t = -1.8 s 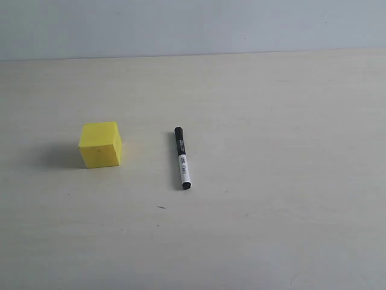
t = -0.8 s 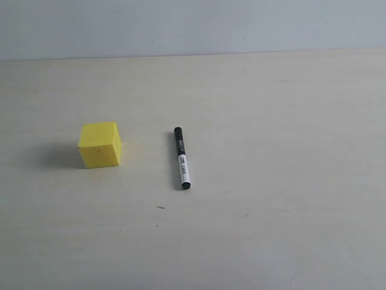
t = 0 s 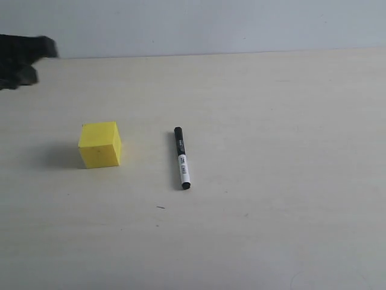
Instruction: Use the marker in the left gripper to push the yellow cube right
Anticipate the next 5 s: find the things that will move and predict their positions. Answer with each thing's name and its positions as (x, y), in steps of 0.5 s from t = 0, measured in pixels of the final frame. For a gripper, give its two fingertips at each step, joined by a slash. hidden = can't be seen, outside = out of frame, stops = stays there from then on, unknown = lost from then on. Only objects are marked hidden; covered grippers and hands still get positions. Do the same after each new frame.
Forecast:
black and white marker: (182, 158) (182, 158) (182, 158) (182, 158) (182, 158) (182, 158) (182, 158) (182, 158) (183, 157) (186, 132) (90, 82)
robot's left gripper: (39, 81)/(40, 80) (157, 133)/(157, 133) (189, 142)/(190, 142) (172, 162)/(203, 163) (172, 171)/(199, 172) (177, 170)/(198, 171) (177, 171)/(197, 172) (176, 171)/(196, 172) (179, 172)/(190, 173) (179, 144)/(190, 147) (79, 89)/(92, 97)

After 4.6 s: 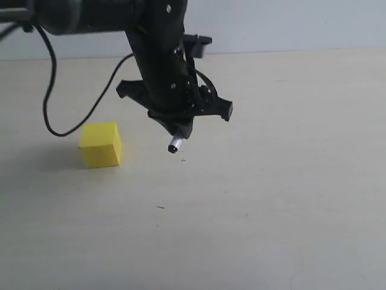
black and white marker: (188, 120) (65, 72) hidden (3, 126) (6, 146) (15, 151) (46, 146) (77, 145) (98, 145) (119, 144) (124, 146)
yellow cube: (100, 144) (100, 144) (100, 144) (100, 144) (100, 144) (100, 144) (120, 143) (144, 141) (163, 140) (181, 139) (195, 138)
robot's left gripper: (177, 130)/(188, 134) (27, 83)/(41, 91) outside outside outside (5, 144)/(3, 154) (48, 146)/(45, 156) (25, 144)/(23, 153) (72, 145)/(70, 155) (98, 140)/(96, 150) (109, 144)/(108, 154)

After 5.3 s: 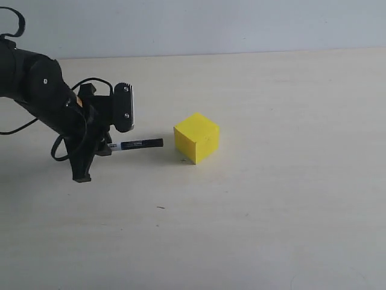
black and white marker: (118, 146) (141, 132) (147, 133) (153, 135) (115, 136) (79, 135) (100, 132) (167, 134) (225, 135) (237, 138) (233, 141)
yellow cube: (197, 138) (217, 134) (220, 133) (223, 132) (224, 132) (224, 132) (224, 132) (250, 130) (283, 130) (291, 130) (295, 130)
robot's left gripper: (109, 146)/(109, 157) (132, 134)/(133, 143) (123, 144)/(123, 153) (153, 131)/(154, 140) (95, 131)/(96, 141) (64, 133)/(65, 142) (87, 133)/(88, 142) (155, 131)/(155, 141) (208, 133)/(209, 143) (203, 131)/(204, 141) (215, 140)/(216, 150)

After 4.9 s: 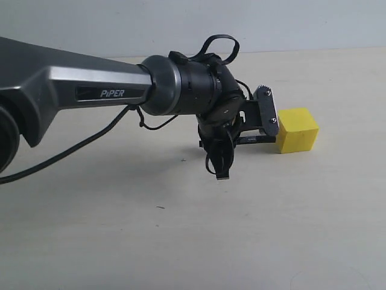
black and white marker: (238, 141) (213, 139) (190, 124) (183, 114) (175, 139) (181, 151) (184, 158) (185, 161) (183, 162) stops
robot's left gripper: (220, 139)/(221, 149) (196, 136)/(198, 146) (171, 125)/(177, 136) (174, 138)/(187, 139) (165, 162)/(177, 161) (179, 169)/(190, 168) (186, 176)/(197, 174) (180, 178)/(200, 175) (165, 177)/(186, 177) (173, 141)/(176, 142) (110, 86)/(110, 86)

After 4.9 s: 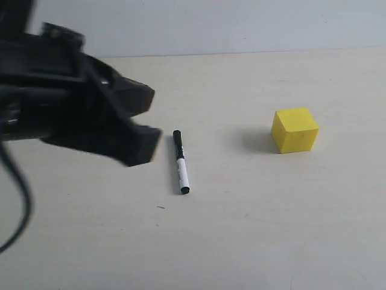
robot's left gripper: (140, 96)/(141, 96) outside outside outside outside outside outside outside outside outside outside

